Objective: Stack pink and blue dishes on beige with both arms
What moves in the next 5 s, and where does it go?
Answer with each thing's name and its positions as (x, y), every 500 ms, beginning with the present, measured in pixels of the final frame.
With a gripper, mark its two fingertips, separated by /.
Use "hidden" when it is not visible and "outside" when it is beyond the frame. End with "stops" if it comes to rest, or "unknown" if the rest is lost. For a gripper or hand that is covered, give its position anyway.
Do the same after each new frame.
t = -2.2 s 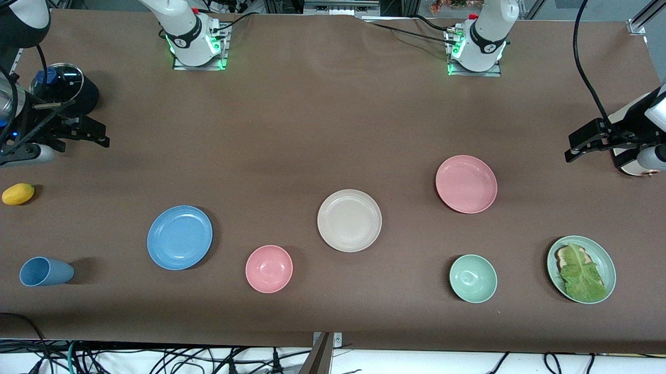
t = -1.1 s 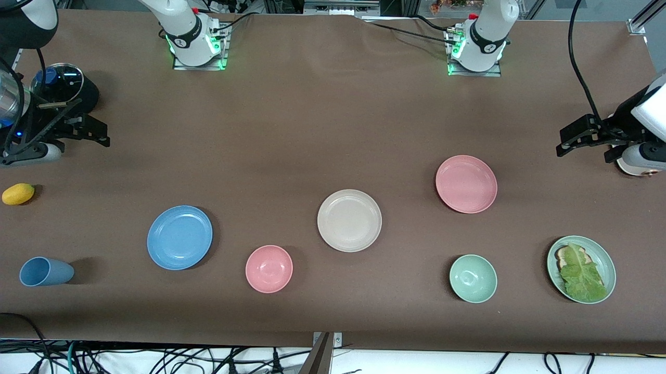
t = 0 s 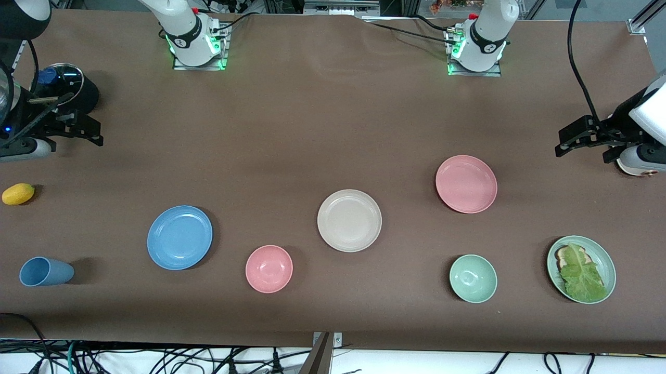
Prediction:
robot's left gripper: (558, 152)/(602, 158) (557, 153)/(601, 159) (552, 156)/(595, 162) (539, 175)/(576, 178) (521, 191)/(552, 191) (506, 198)/(533, 199) (497, 192)/(521, 195) (489, 180)/(514, 184) (485, 182)/(510, 184) (478, 184)/(500, 187) (485, 189)/(489, 190)
robot's right gripper: (57, 148)/(100, 143) (55, 148)/(99, 143) (57, 148)/(100, 143) (57, 149)/(100, 144) (59, 150)/(101, 145) (63, 153)/(105, 148) (69, 154)/(109, 148) (71, 155)/(111, 149) (72, 159)/(110, 153) (86, 192)/(123, 187) (98, 216)/(132, 212)

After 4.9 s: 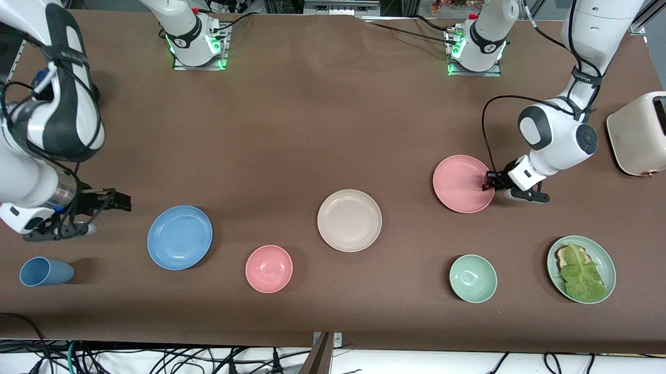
pink plate: (463, 184) (460, 186) (426, 193) (392, 201) (371, 208) (354, 214) (348, 218) stops
blue plate: (180, 237) (180, 237) (180, 237) (180, 237) (182, 236) (184, 236) (180, 228) (174, 216) (229, 215) (297, 217) (333, 218)
robot's left gripper: (483, 188)/(492, 190) (487, 190)/(489, 190) (483, 194)/(484, 194) (425, 197)/(426, 198) (389, 206)/(391, 206) (375, 211)/(376, 210) (377, 215)/(381, 214) (371, 213)/(393, 209) (411, 190)/(443, 188) (457, 183)/(493, 184) (520, 163)/(560, 163)
robot's right gripper: (93, 211)/(128, 207) (116, 232)/(148, 227) (134, 242)/(163, 238) (135, 244)/(163, 240) (147, 242)/(164, 239) (154, 242)/(158, 242) (152, 240)/(154, 239) (134, 222)/(135, 221) (192, 217)/(194, 217) (268, 213)/(270, 213) (301, 210)/(303, 211)

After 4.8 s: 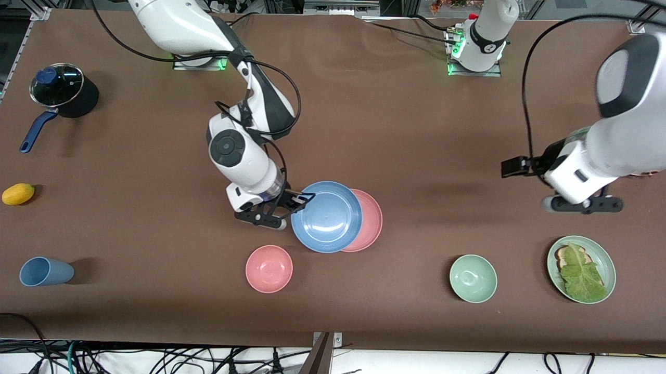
blue plate: (327, 217) (344, 221) (349, 223) stops
robot's left gripper: (505, 172)/(543, 173) (558, 145)/(600, 142) (556, 127)/(598, 124) (564, 117)/(607, 115) (560, 115)/(603, 114) (560, 116)/(603, 114) (560, 119)/(603, 117) (557, 131)/(599, 129) (557, 135)/(599, 133) stops
robot's right gripper: (294, 210)/(295, 210) (314, 211)/(315, 212) (319, 213)/(321, 213) (318, 210)/(326, 213) (295, 213)/(309, 218) (207, 214)/(238, 224) (132, 183)/(168, 189) (93, 141)/(131, 144) (92, 134)/(131, 136) (87, 128)/(127, 129) (85, 126)/(126, 127)

